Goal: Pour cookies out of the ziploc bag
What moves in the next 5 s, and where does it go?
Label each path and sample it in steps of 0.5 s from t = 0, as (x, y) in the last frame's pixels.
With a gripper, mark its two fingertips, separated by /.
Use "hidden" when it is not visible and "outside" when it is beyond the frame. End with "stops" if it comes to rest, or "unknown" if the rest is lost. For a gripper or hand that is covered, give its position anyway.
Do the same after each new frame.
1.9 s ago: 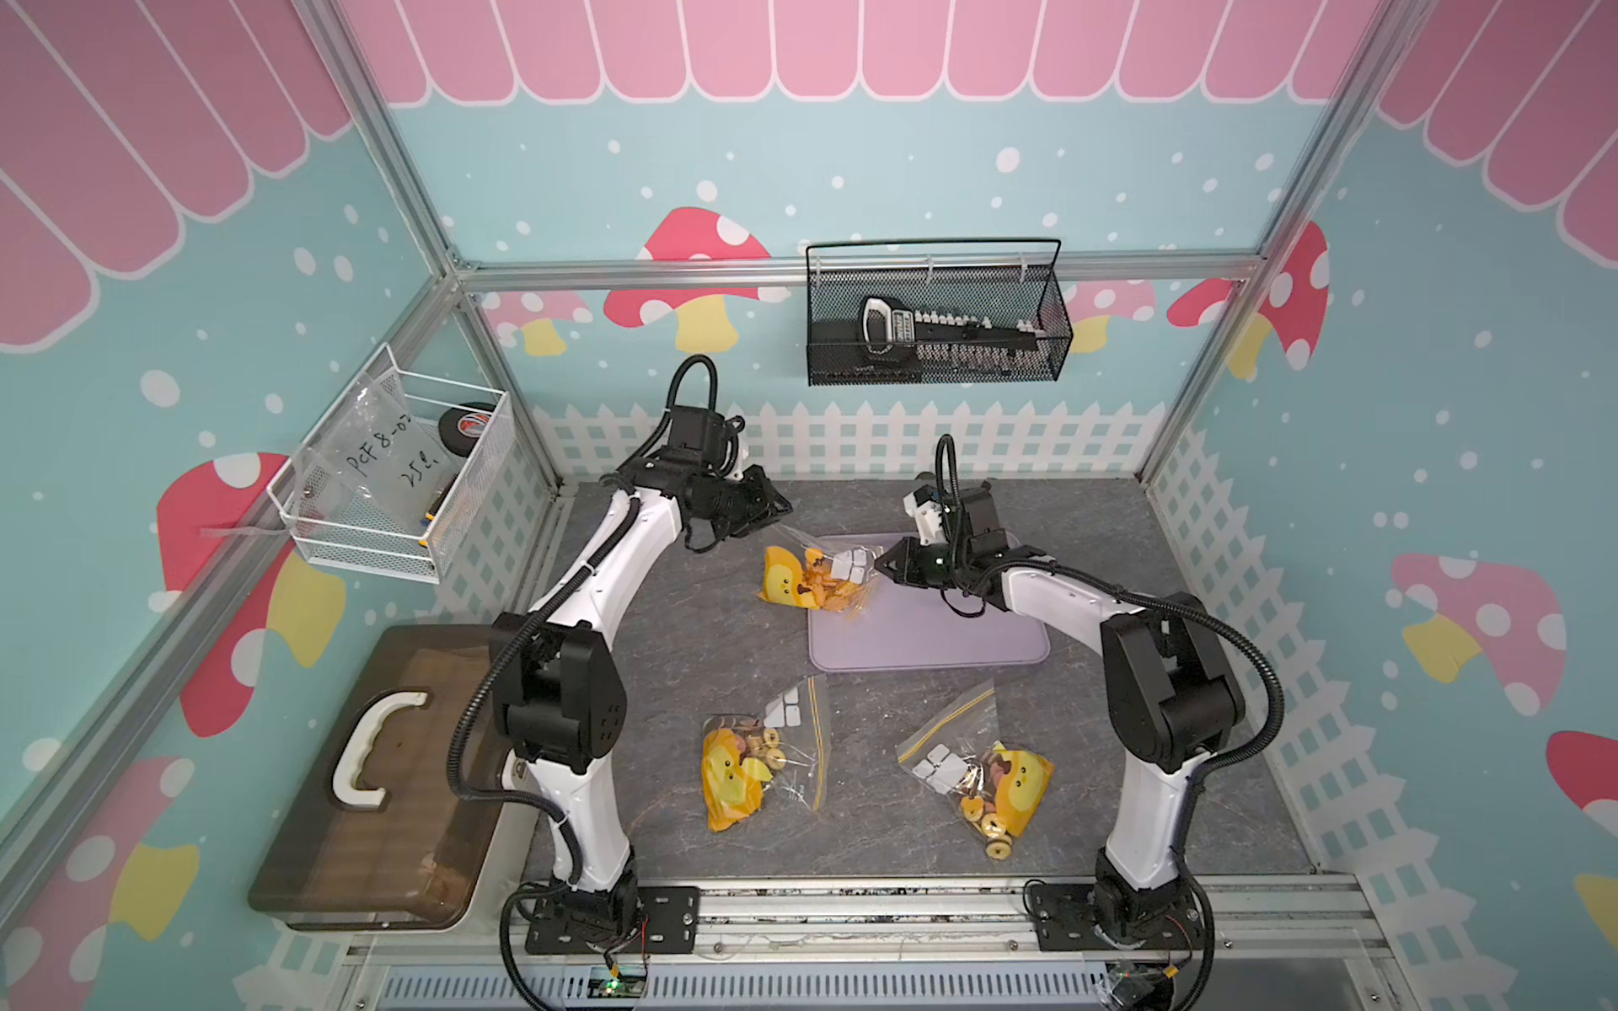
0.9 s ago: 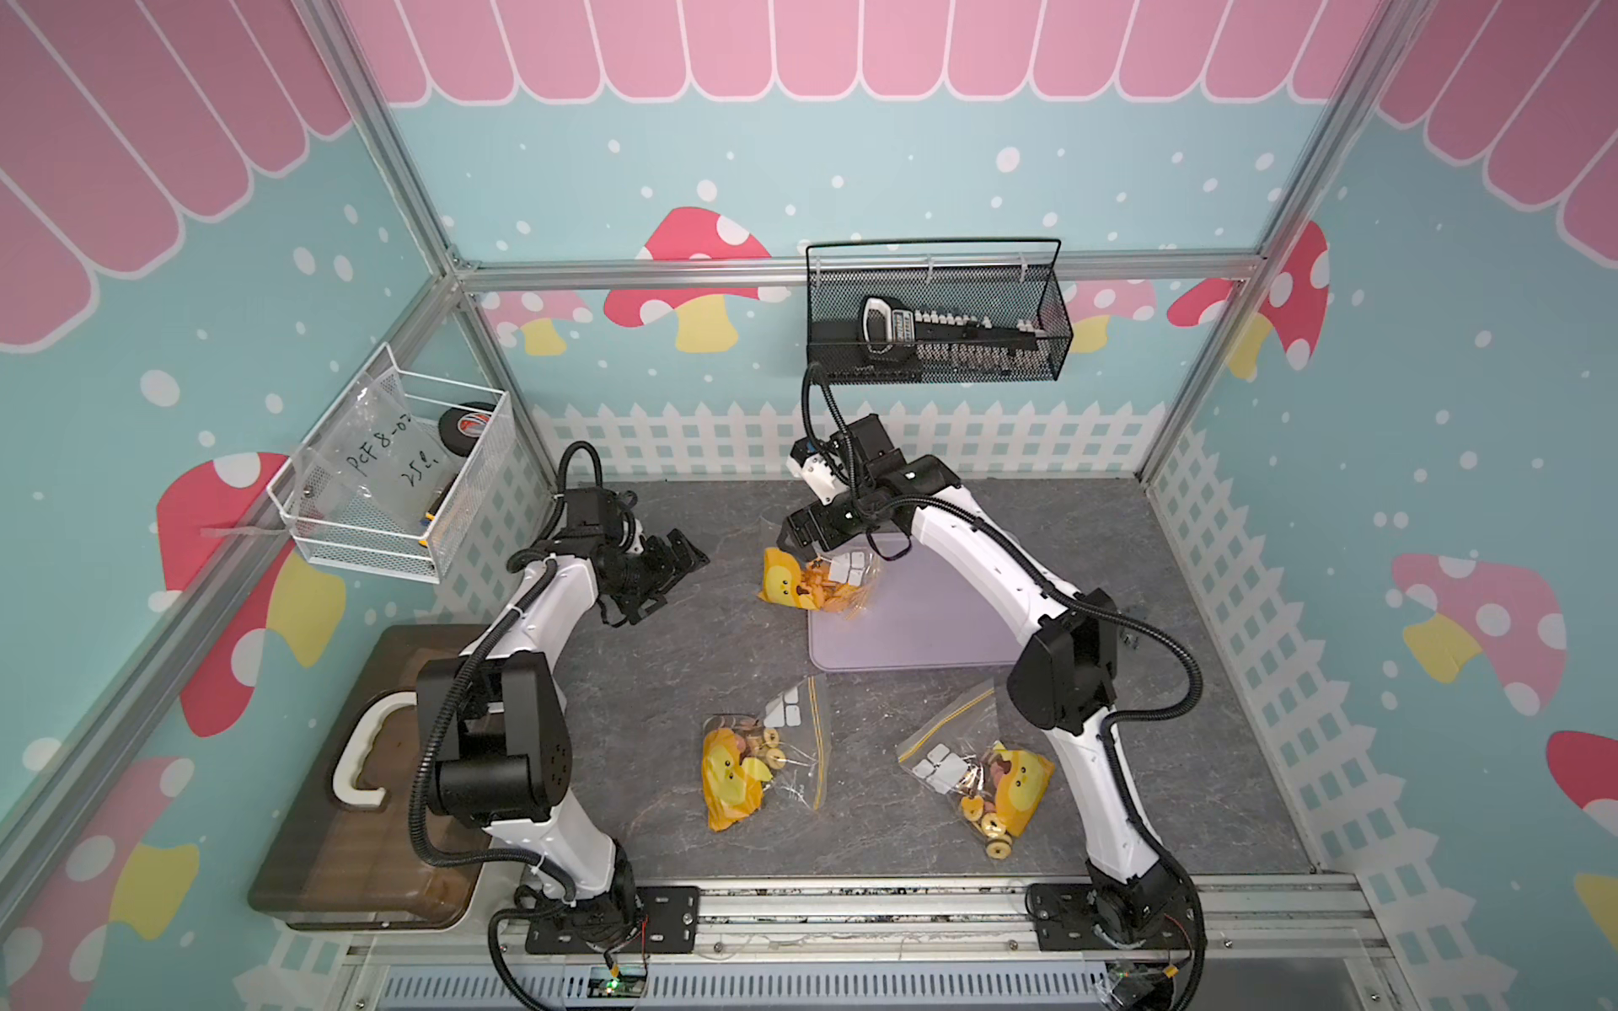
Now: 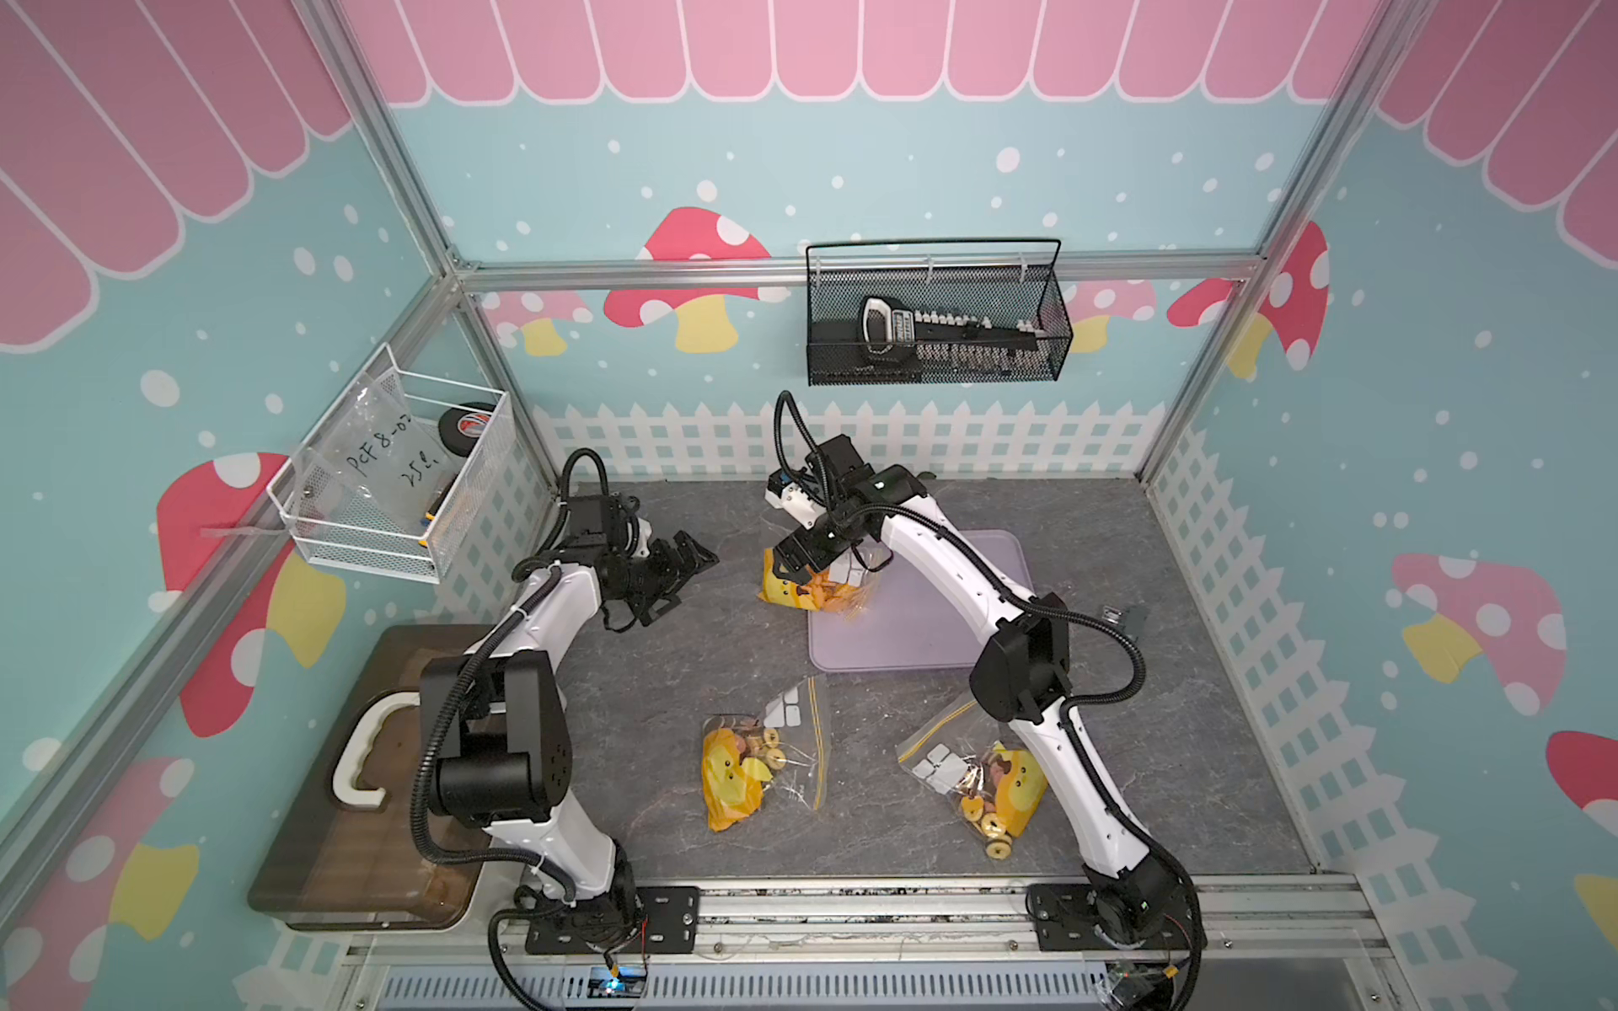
ziploc bag with yellow print for orange cookies: (819, 574) (819, 578) (819, 577) (815, 572) (823, 566) (833, 560) (839, 552) (844, 545) (842, 519) (834, 511) (853, 509)
pile of orange cookies: (827, 584) (827, 586) (827, 586) (825, 582) (831, 580) (840, 578) (855, 577) stops
robot's right gripper: (777, 572)/(815, 540) (760, 560)/(791, 533) (770, 544)/(778, 538) (770, 534)/(773, 532) (780, 518)/(783, 515) (809, 507)/(811, 506) (824, 498)/(827, 496) (831, 493)/(834, 492) (838, 472)/(841, 470) (836, 467)/(839, 465) (856, 490)/(859, 489)

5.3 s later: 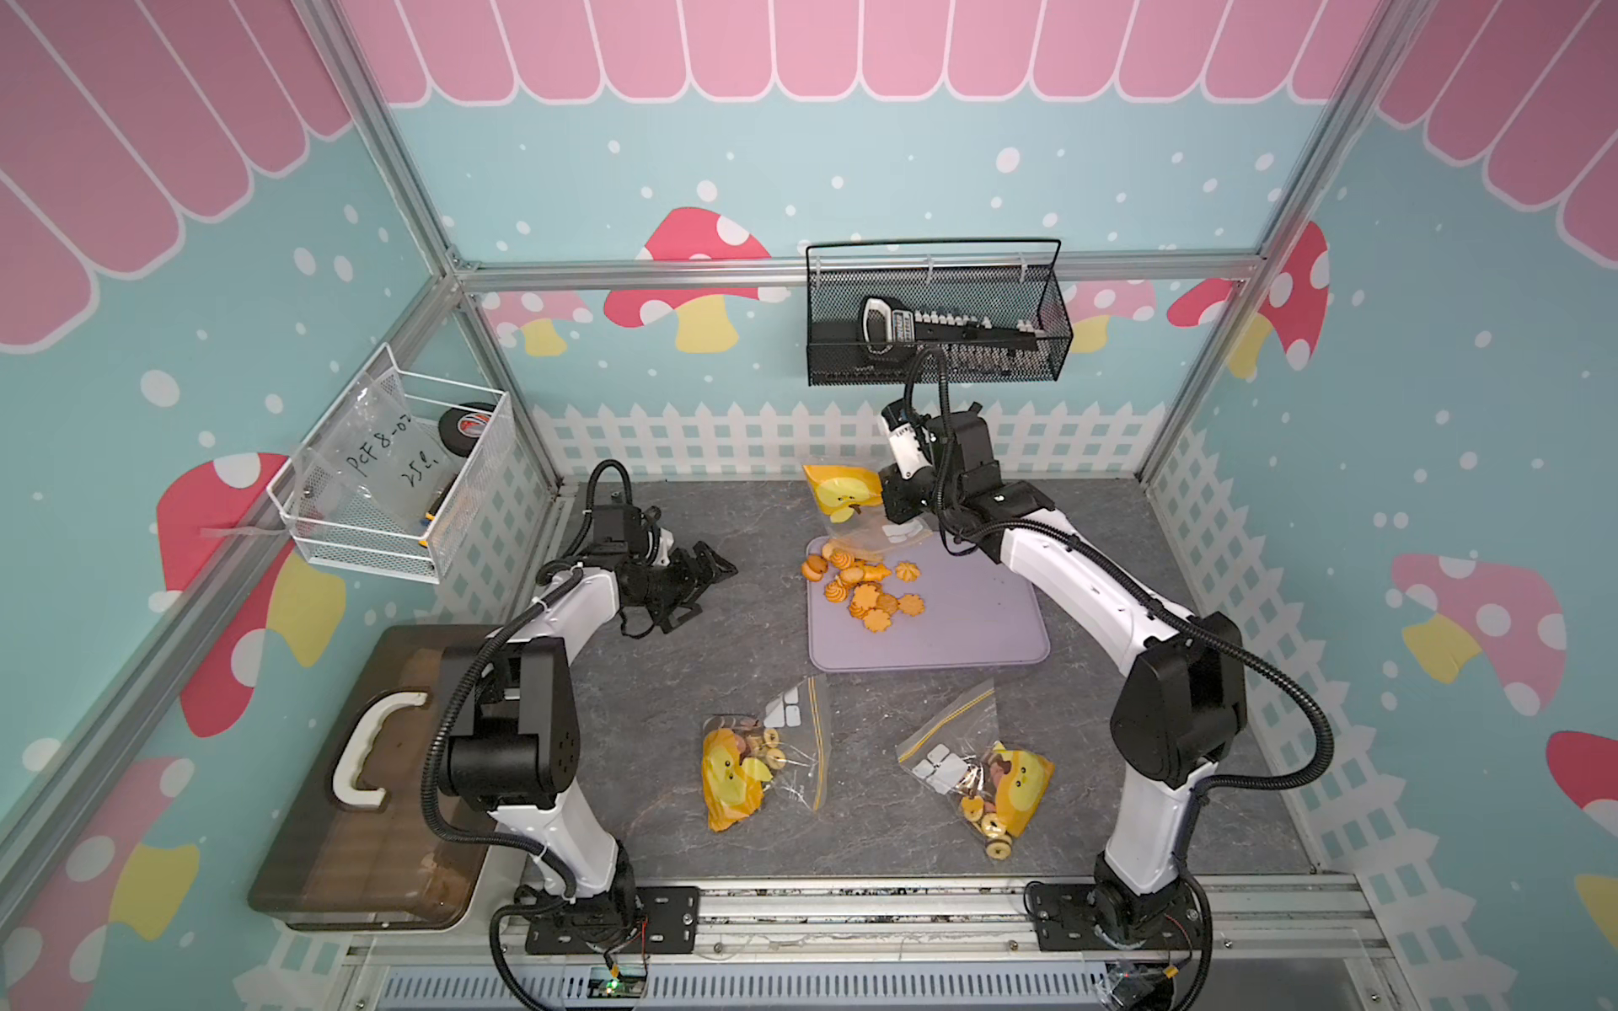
ziploc bag with yellow print for orange cookies: (865, 508) (890, 533) (875, 516) (759, 542) (691, 562) (696, 569) stops
robot's left gripper: (701, 607)/(735, 571) (701, 607)/(735, 571) (688, 599)/(723, 562) (621, 556)/(670, 523) (621, 579)/(670, 546) (627, 578)/(675, 545) (644, 604)/(690, 568) (688, 668)/(746, 642) (706, 726)/(767, 713) (713, 728)/(776, 722) (736, 718)/(794, 720)
robot's right gripper: (880, 475)/(883, 474) (902, 500)/(905, 498) (872, 480)/(876, 479) (736, 513)/(739, 513) (701, 500)/(705, 502) (713, 520)/(759, 526) (780, 535)/(838, 519) (868, 638)/(926, 612) (887, 679)/(942, 649) (864, 691)/(901, 668) (851, 705)/(888, 685)

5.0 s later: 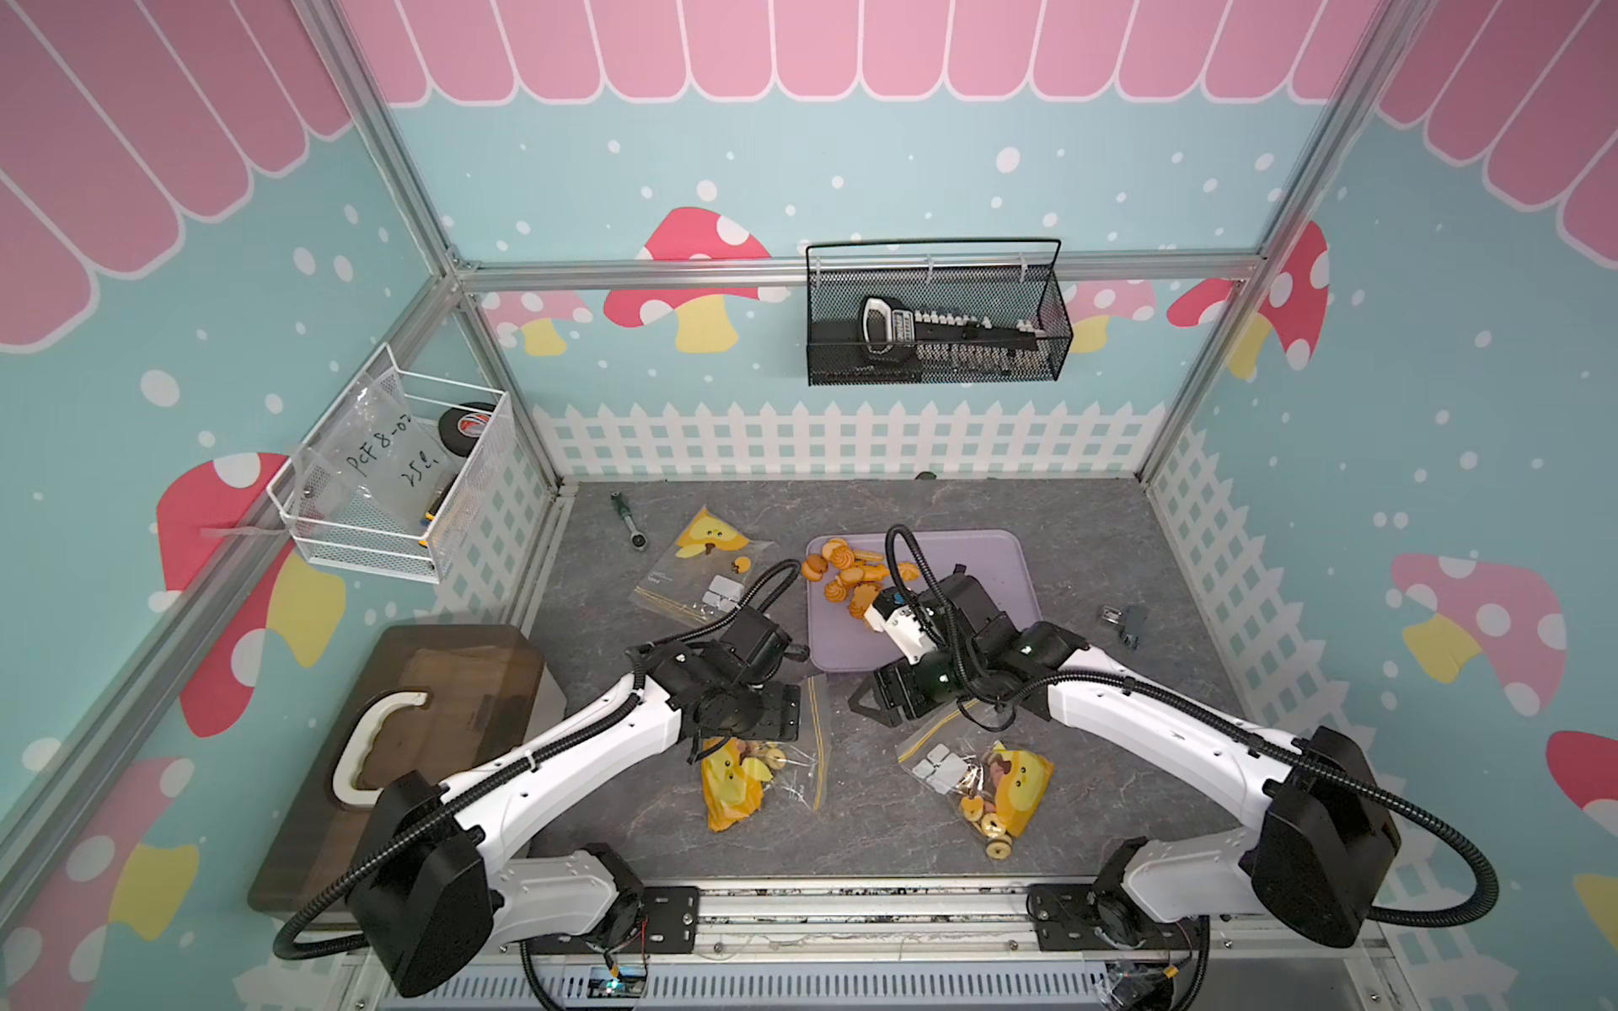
ziploc bag with yellow print and ring cookies: (764, 756) (764, 756) (766, 758) (762, 754) (767, 717) (785, 678) stops
robot's left gripper: (736, 718)/(794, 720) (757, 715)/(810, 726) (779, 730)/(791, 733) (779, 730)/(779, 730) (762, 669)/(762, 669) (773, 649)/(773, 649) stops
robot's right gripper: (851, 705)/(888, 685) (878, 683)/(916, 669) (883, 688)/(919, 673) (886, 687)/(922, 673) (877, 682)/(916, 666) (856, 670)/(884, 660) (832, 652)/(851, 647) (823, 656)/(837, 652) stops

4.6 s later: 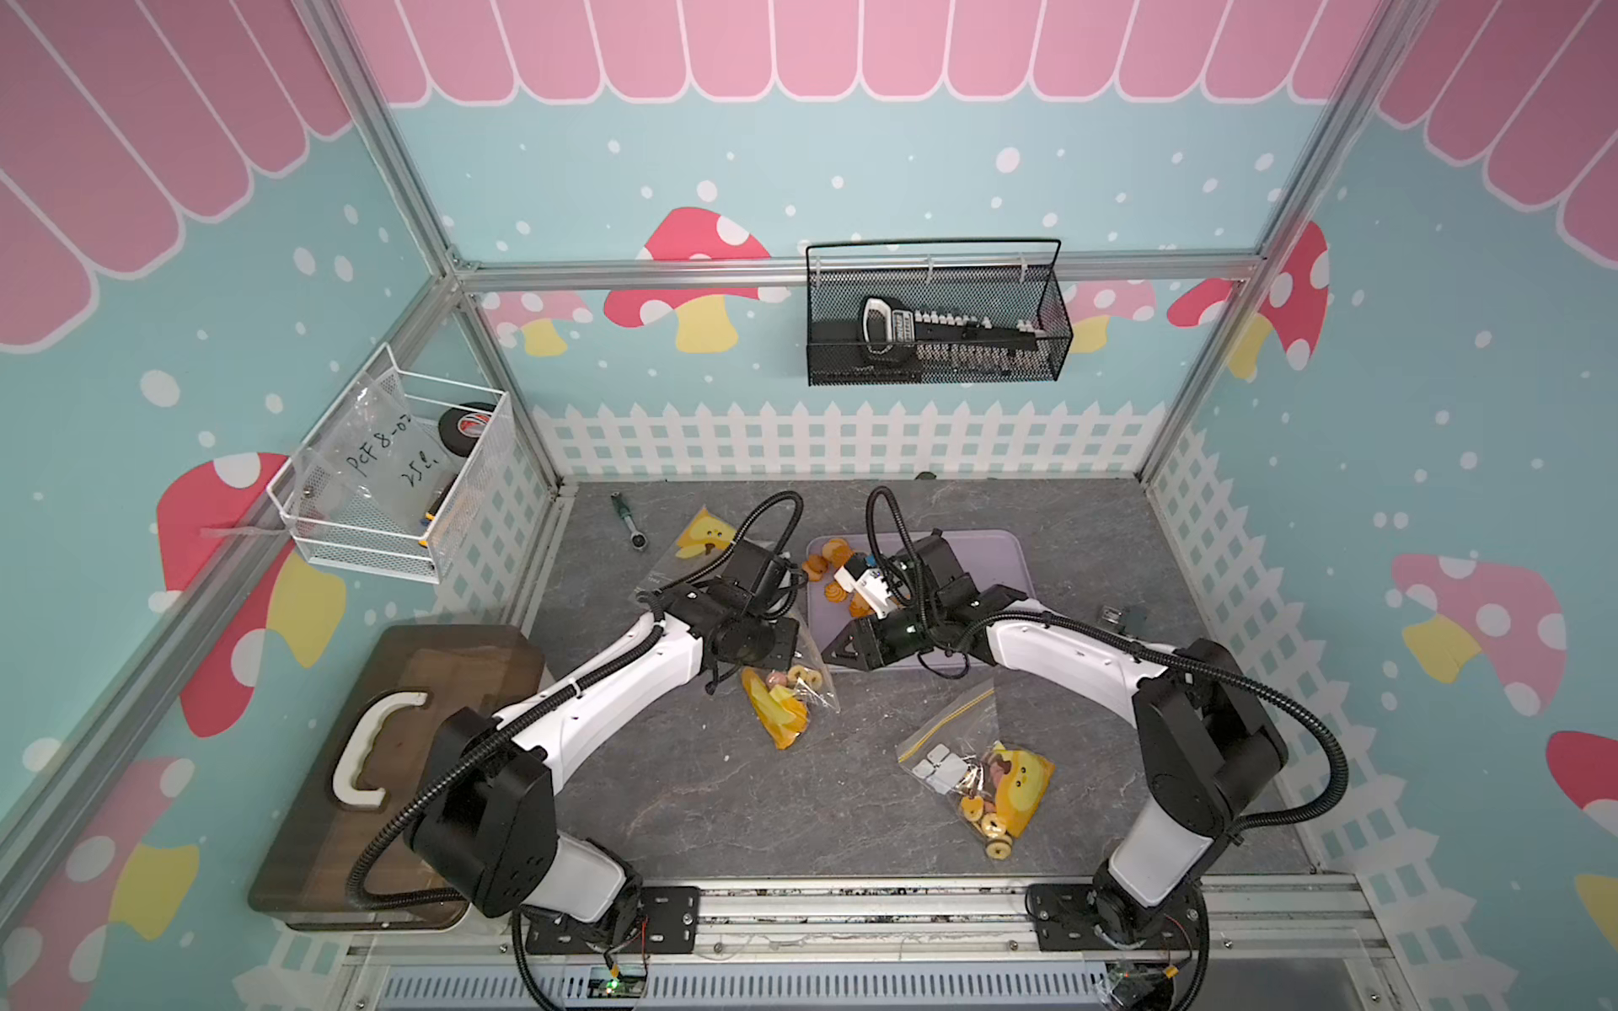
ziploc bag with yellow print and ring cookies: (786, 682) (786, 682) (786, 682) (786, 681) (786, 680) (786, 680) (786, 680) (786, 680) (788, 680) (791, 668) (794, 647)
robot's right gripper: (823, 657)/(835, 653) (819, 664)/(831, 660) (820, 666)/(830, 663) (823, 674)/(834, 671) (824, 670)/(833, 668) (826, 657)/(836, 656) (829, 656)/(838, 655) (832, 664)/(841, 662) (823, 658)/(830, 657) (834, 645)/(851, 643) (842, 636)/(862, 632)

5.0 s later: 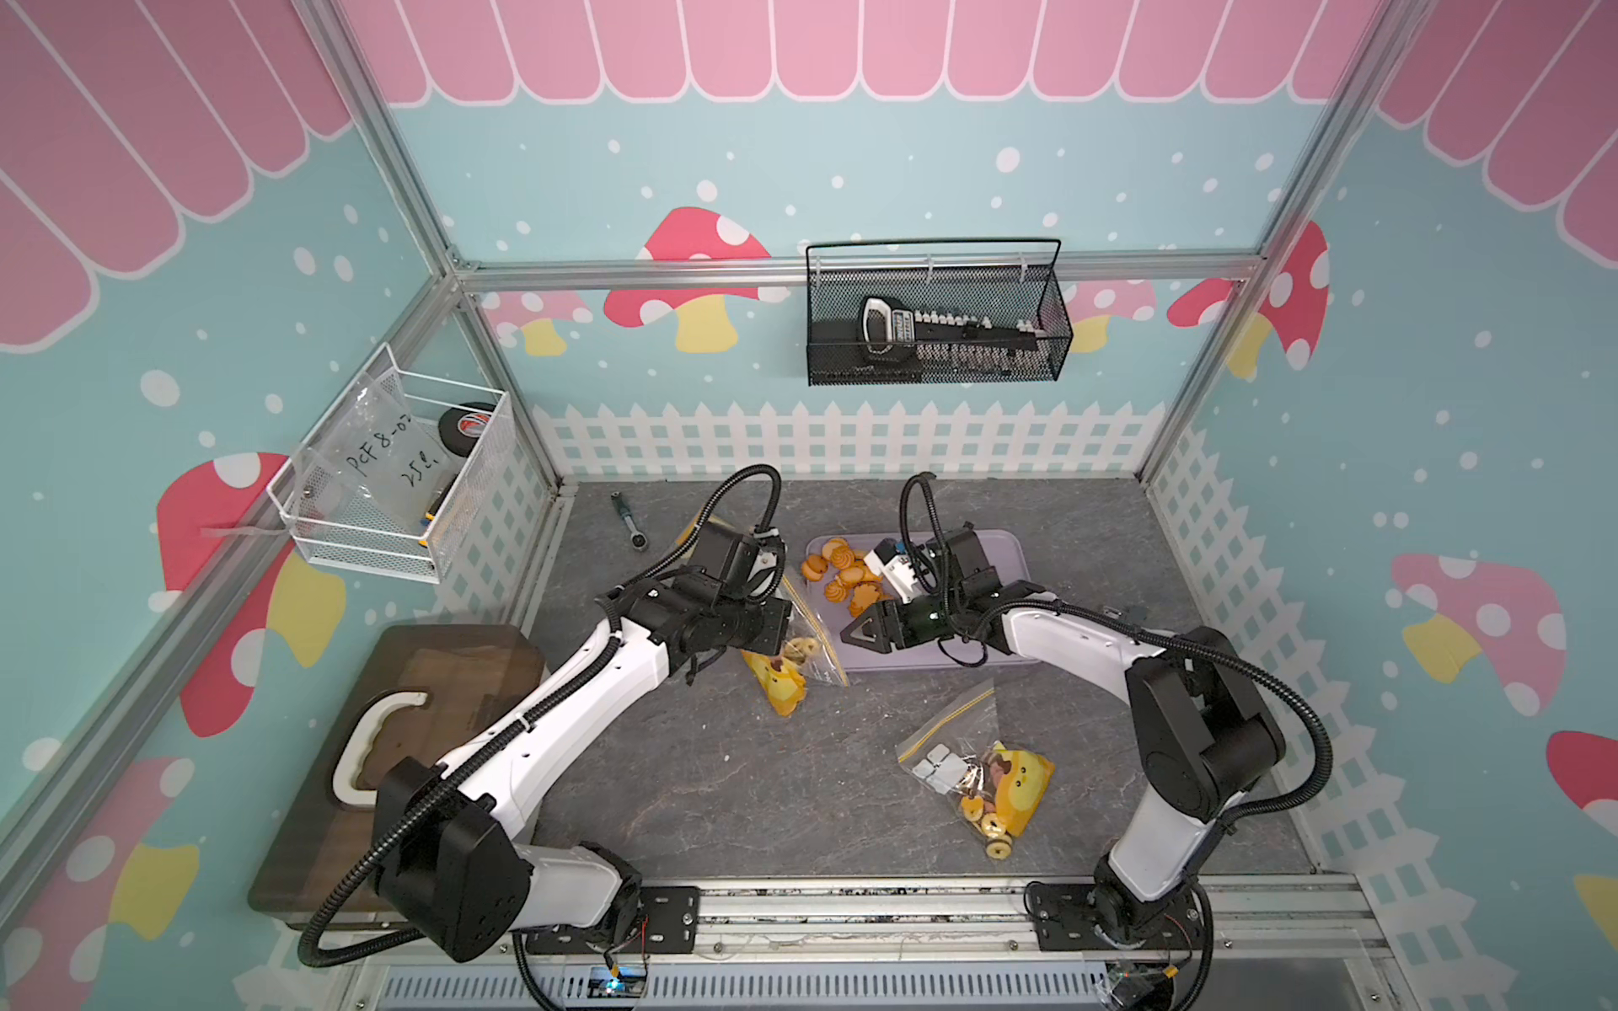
ziploc bag with yellow print and ring cookies: (794, 647) (806, 645) (792, 654) (792, 652) (783, 654) (769, 665) (767, 669) (768, 670) (768, 672) (774, 665) (780, 656)
robot's left gripper: (781, 623)/(781, 623) (792, 618)/(792, 618) (790, 620)/(790, 620) (783, 616)/(783, 616) (753, 627)/(753, 627) (749, 627)/(749, 627) (758, 623)/(758, 623) (742, 620)/(779, 624) (756, 639)/(785, 642) (773, 644)/(773, 644) (773, 630)/(773, 630)
robot's right gripper: (842, 636)/(862, 632) (826, 629)/(844, 621) (805, 649)/(817, 642) (805, 639)/(806, 638) (815, 631)/(817, 630) (820, 634)/(830, 633) (809, 632)/(829, 628) (803, 638)/(821, 635) (801, 643)/(817, 640) (817, 646)/(832, 643) (832, 649)/(850, 636)

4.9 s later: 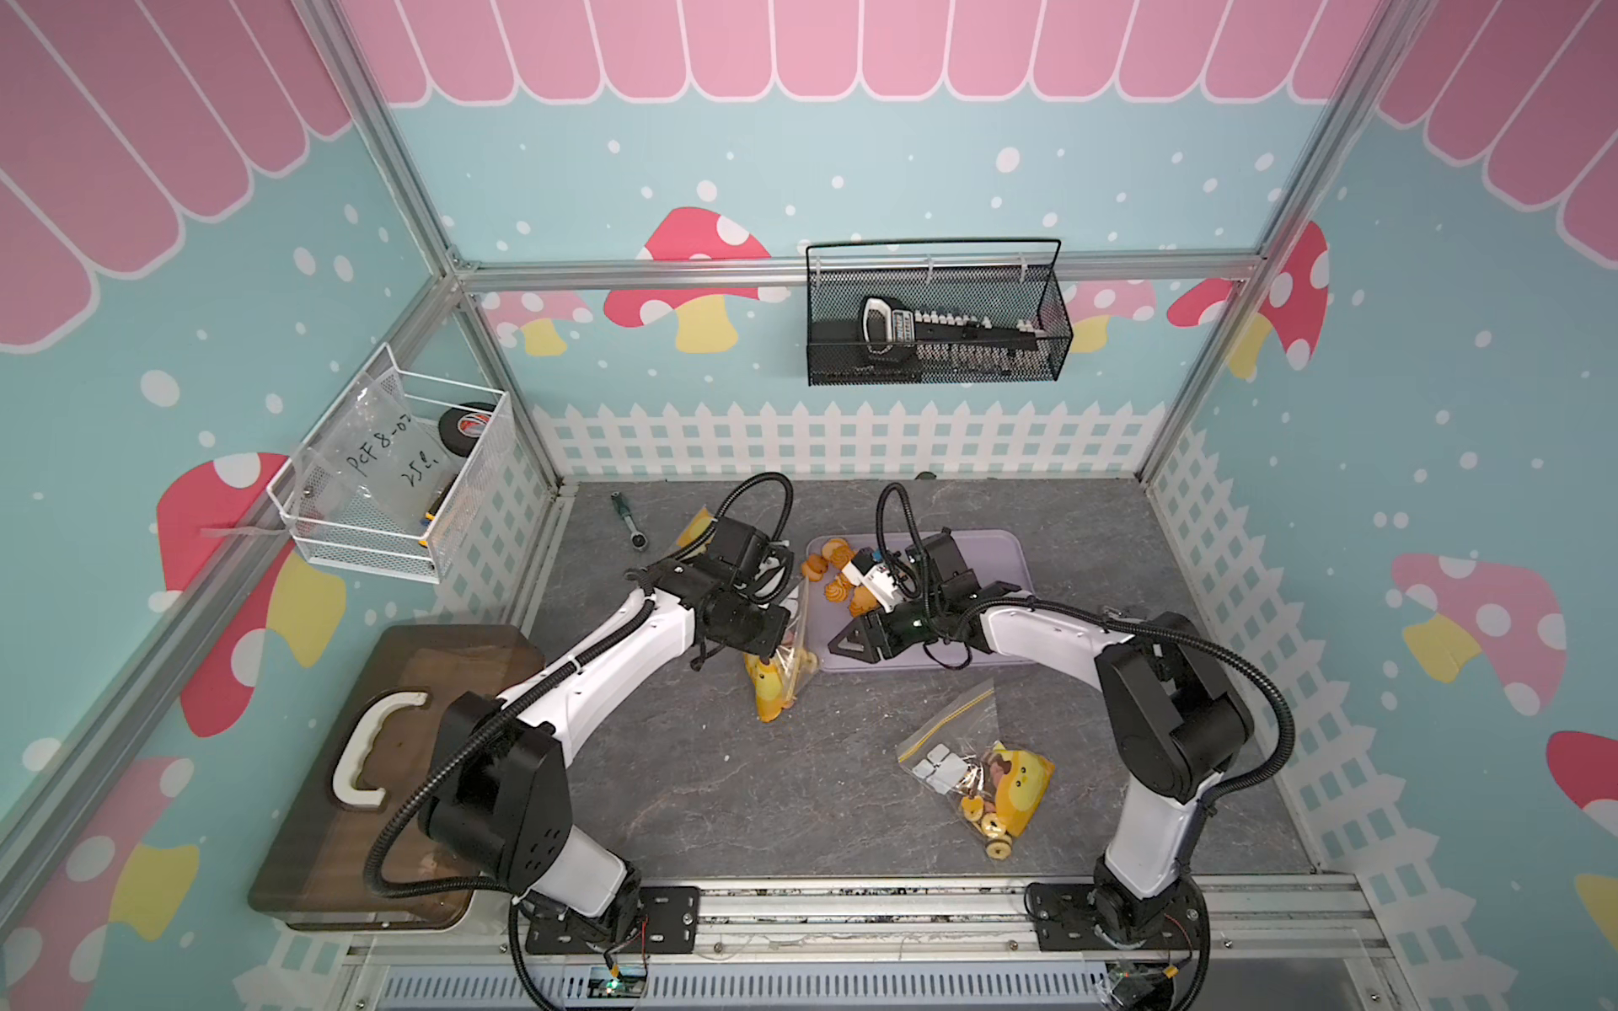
robot's left gripper: (772, 636)/(772, 636) (785, 628)/(785, 628) (794, 613)/(794, 613) (792, 614)/(792, 614) (792, 610)/(792, 610) (788, 608)/(788, 608) (772, 610)/(772, 610) (785, 610)/(785, 610) (792, 609)/(792, 609) (792, 608)/(792, 608) (769, 607)/(769, 607)
robot's right gripper: (830, 648)/(847, 639) (816, 652)/(834, 630) (815, 649)/(831, 626) (816, 646)/(825, 633) (809, 639)/(816, 628) (806, 623)/(808, 621) (829, 601)/(832, 599) (814, 627)/(827, 609) (812, 623)/(817, 602) (810, 616)/(811, 615) (825, 598)/(826, 597)

